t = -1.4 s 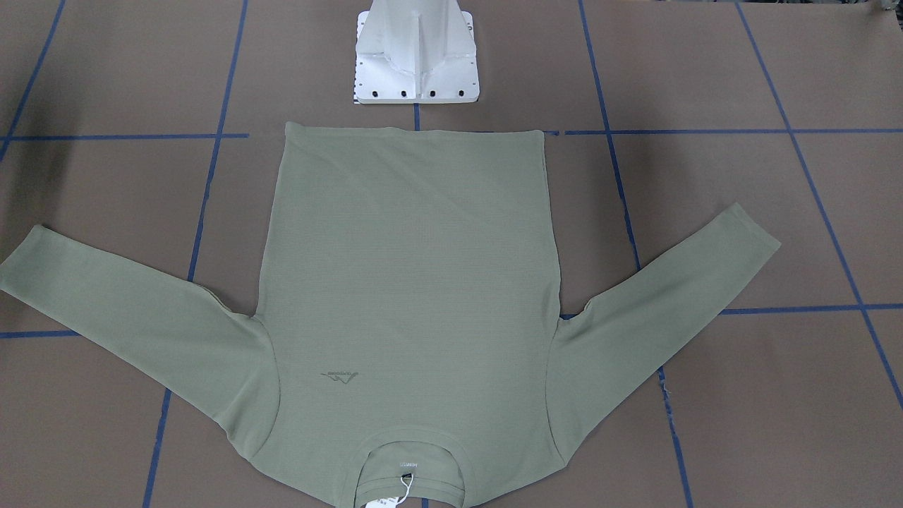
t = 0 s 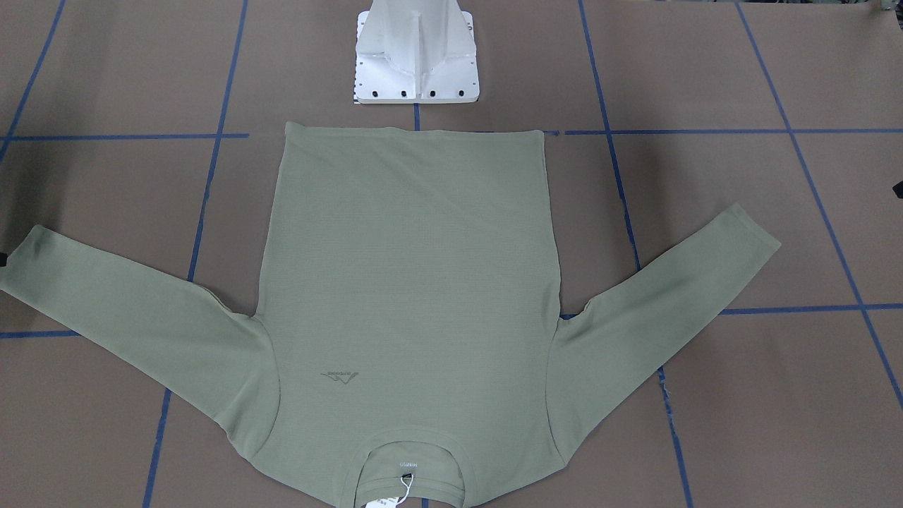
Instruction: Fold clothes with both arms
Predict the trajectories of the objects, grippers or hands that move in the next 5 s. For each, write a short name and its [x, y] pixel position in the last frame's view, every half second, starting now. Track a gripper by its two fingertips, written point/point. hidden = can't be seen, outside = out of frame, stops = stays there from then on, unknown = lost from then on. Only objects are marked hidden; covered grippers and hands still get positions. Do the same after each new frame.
olive green long-sleeve shirt: [402, 322] [402, 322] [402, 322] [402, 322] [402, 322] [402, 322] [407, 322] [419, 322] [432, 323] [439, 323] [441, 323]
robot's left gripper: outside/[896, 195] outside/[896, 195] outside/[896, 194] outside/[896, 194] outside/[896, 193] outside/[896, 193] outside/[894, 190] outside/[892, 187] outside/[892, 188] outside/[892, 189] outside/[872, 191]
robot's right gripper: [9, 263]/outside [16, 268]/outside [15, 269]/outside [14, 269]/outside [10, 271]/outside [6, 278]/[5, 278] [42, 267]/[41, 267] [229, 267]/[228, 267] [449, 289]/[448, 288] [536, 277]/[534, 277] [567, 281]/[541, 281]

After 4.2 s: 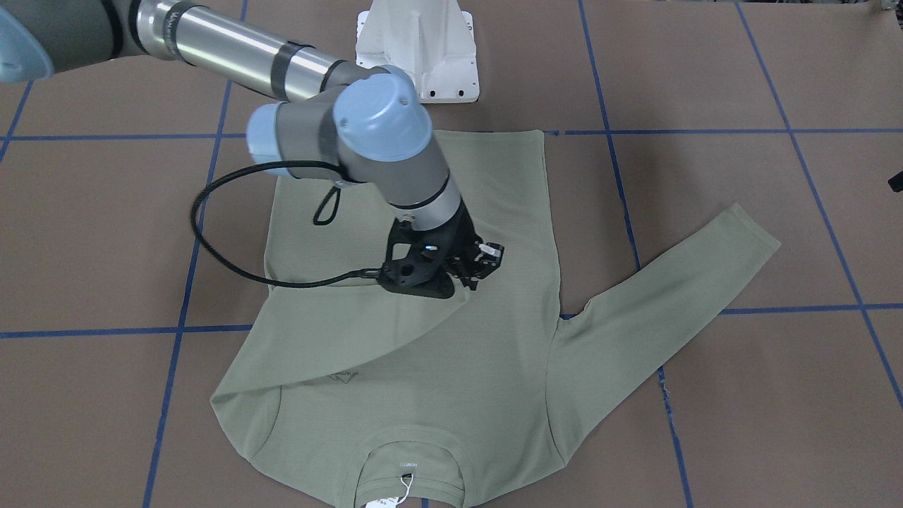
robot's left gripper: outside/[892, 189] outside/[891, 188] [885, 212]/[840, 199] [844, 245]/[802, 239] [817, 251]/[782, 248] [801, 248]/[771, 245] [793, 247]/[765, 244] [786, 245]/[760, 242] [783, 244]/[759, 241] [778, 244]/[760, 241] [769, 241]/[768, 241]
robot's right gripper: [503, 283]/[502, 283] [547, 280]/[544, 280] [576, 278]/[533, 278] [454, 308]/[403, 298] [305, 325]/[259, 311] [265, 318]/[218, 308] [256, 316]/[209, 306] [256, 314]/[209, 305] [258, 311]/[211, 302] [256, 305]/[209, 297] [251, 296]/[204, 289]

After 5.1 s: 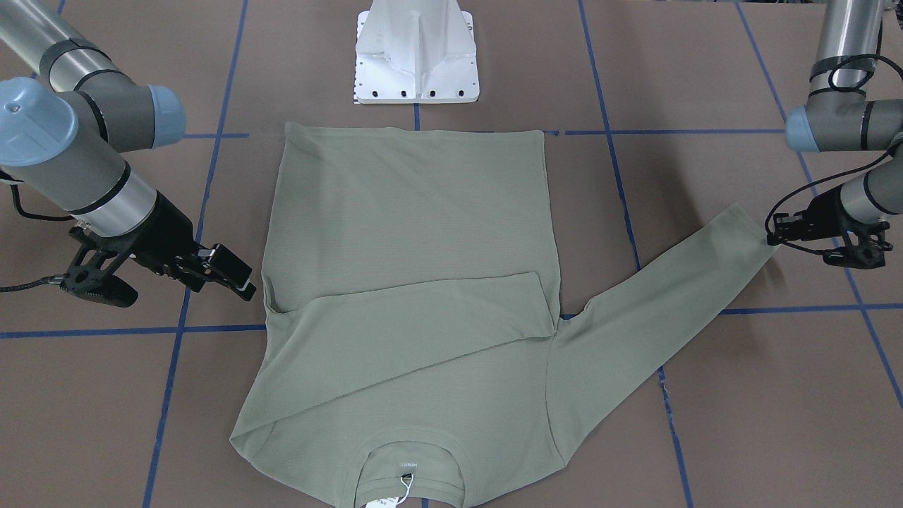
olive green long-sleeve shirt: [442, 323] [442, 323] [442, 323] [442, 323] [442, 323] [442, 323] [442, 323] [434, 324] [425, 324] [415, 325] [412, 323]
robot's left gripper: [768, 241]/[768, 241] [775, 237]/[766, 236] [778, 238]/[759, 236] [779, 240]/[758, 237] [781, 240]/[758, 238] [777, 240]/[757, 238] [764, 240]/[762, 239] [733, 233]/[732, 233] [615, 224]/[615, 224] [431, 213]/[430, 213] [305, 259]/[303, 259]
robot's right gripper: [250, 296]/[204, 288] [248, 296]/[202, 288] [245, 295]/[199, 287] [245, 294]/[199, 286] [245, 294]/[199, 286] [243, 294]/[197, 286] [239, 290]/[193, 282] [208, 283]/[164, 275] [73, 266]/[32, 258] [18, 251]/outside [10, 250]/outside

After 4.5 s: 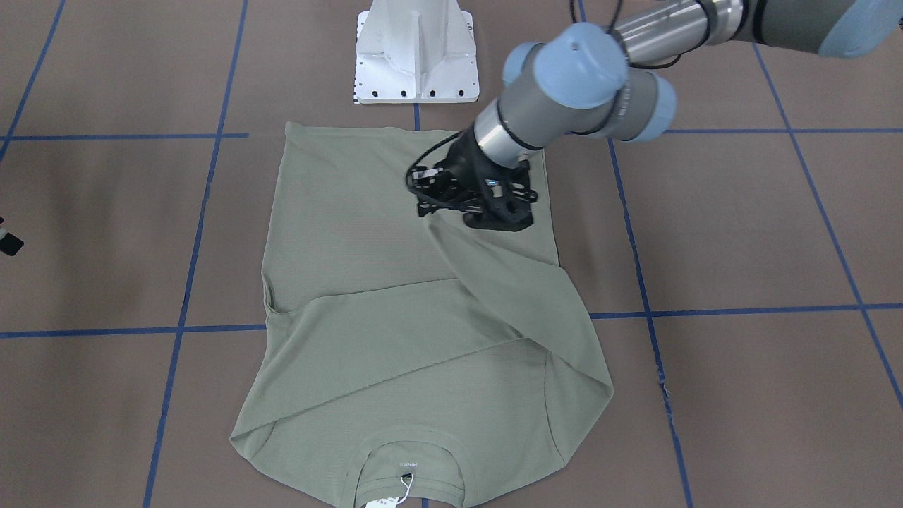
robot's left gripper: [427, 214]/[426, 214] [304, 260]/[302, 260] [282, 254]/[277, 254] [312, 237]/[269, 235] [392, 209]/[346, 203] [429, 204]/[386, 198] [441, 202]/[399, 195] [447, 203]/[406, 197] stops
robot's right gripper: [18, 250]/outside [10, 250]/outside [10, 250]/outside [37, 246]/outside [157, 227]/[115, 218] [258, 167]/[219, 159] [304, 128]/[272, 115] [307, 130]/[277, 116] [309, 134]/[282, 119] [304, 137]/[280, 123] [298, 126]/[293, 123]

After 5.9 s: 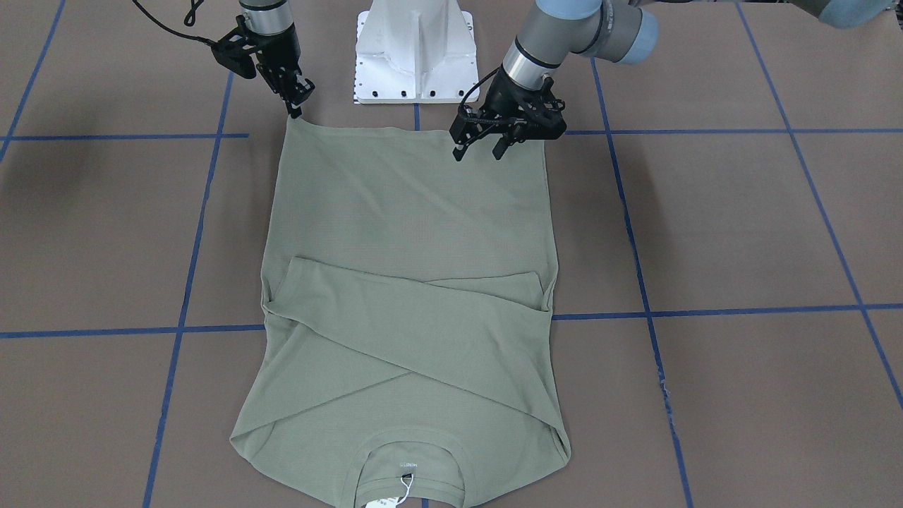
olive green long-sleeve shirt: [406, 322] [406, 322] [406, 322] [406, 321] [406, 318] [405, 316] [406, 322] [407, 328] [408, 335] [408, 342] [408, 349]
robot's left gripper: [495, 158]/[458, 159] [542, 142]/[510, 149] [543, 135]/[515, 142] [548, 136]/[524, 142] [534, 136]/[531, 137] [515, 106]/[514, 107] [511, 62]/[510, 62] [514, 71]/[512, 71] [528, 166]/[526, 166] [564, 268]/[563, 268] [578, 336]/[577, 336]
robot's right gripper: [297, 117]/[297, 117] [298, 118]/[297, 118] [298, 119]/[297, 118] [297, 119]/[297, 118] [298, 119]/[297, 119] [296, 114]/[296, 114] [281, 85]/[281, 85] [271, 100]/[270, 99] [260, 188]/[260, 188] [241, 298]/[240, 297] [232, 379]/[231, 378]

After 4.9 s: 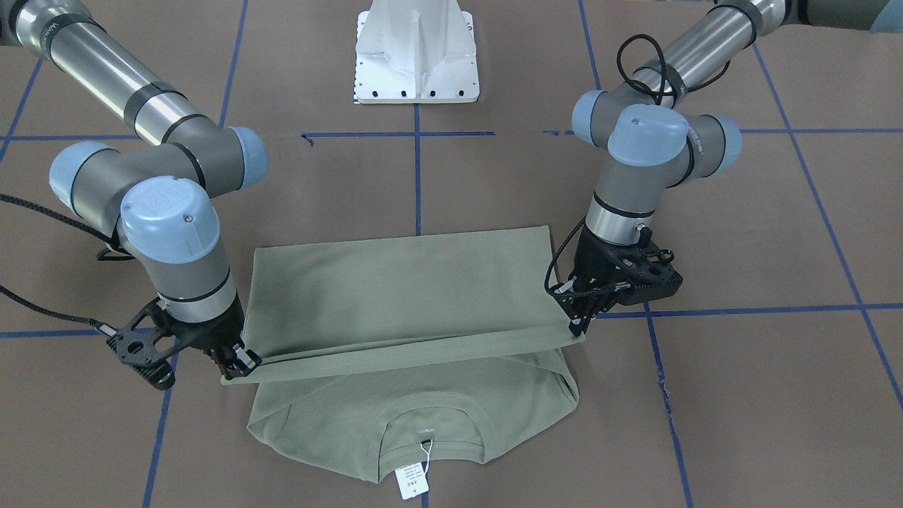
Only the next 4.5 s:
robot's left gripper: [577, 331]/[575, 331] [578, 355]/[576, 355] [580, 368]/[578, 368] [592, 370]/[572, 376] [581, 358]/[558, 361] [578, 349]/[555, 352] [586, 354]/[564, 357] [591, 356]/[569, 359] stops
robot's right gripper: [232, 371]/[231, 371] [234, 395]/[233, 395] [238, 400]/[236, 398] [258, 413]/[228, 391] [254, 336]/[225, 314] [276, 276]/[253, 255] [277, 263]/[255, 243] [272, 253]/[269, 251] [266, 234]/[266, 234] [262, 251]/[253, 243]

